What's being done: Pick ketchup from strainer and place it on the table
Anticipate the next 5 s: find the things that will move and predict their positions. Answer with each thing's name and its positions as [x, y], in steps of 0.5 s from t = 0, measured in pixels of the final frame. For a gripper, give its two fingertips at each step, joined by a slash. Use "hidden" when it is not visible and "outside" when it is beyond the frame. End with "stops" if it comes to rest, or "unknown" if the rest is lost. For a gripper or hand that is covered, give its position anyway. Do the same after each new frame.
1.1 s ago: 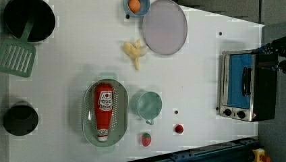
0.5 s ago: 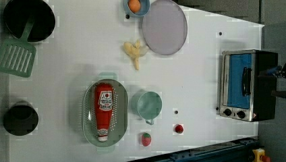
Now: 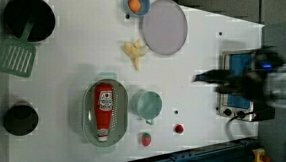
red ketchup bottle: [104, 110] [104, 110] [104, 110] [104, 110] [105, 111] [105, 112] [115, 114] [142, 104] [178, 90] [215, 76] [208, 77]
black robot gripper: [194, 79]/[215, 90] [146, 93]/[157, 101] [108, 103]/[112, 109] [101, 102]/[106, 105] [94, 101]/[101, 102] [95, 101]/[102, 103] [106, 100]/[112, 105] [131, 89]/[137, 91] [170, 76]/[180, 81] [209, 64]/[224, 70] [204, 67]/[218, 75]

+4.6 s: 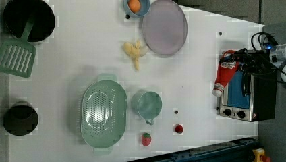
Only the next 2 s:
red ketchup bottle: [226, 72] [201, 80] [182, 86] [179, 84] [176, 83]
black robot gripper: [220, 60]/[236, 68] [198, 69]/[211, 78] [190, 73]/[200, 83] [227, 58]/[236, 72] [264, 43]/[273, 62]

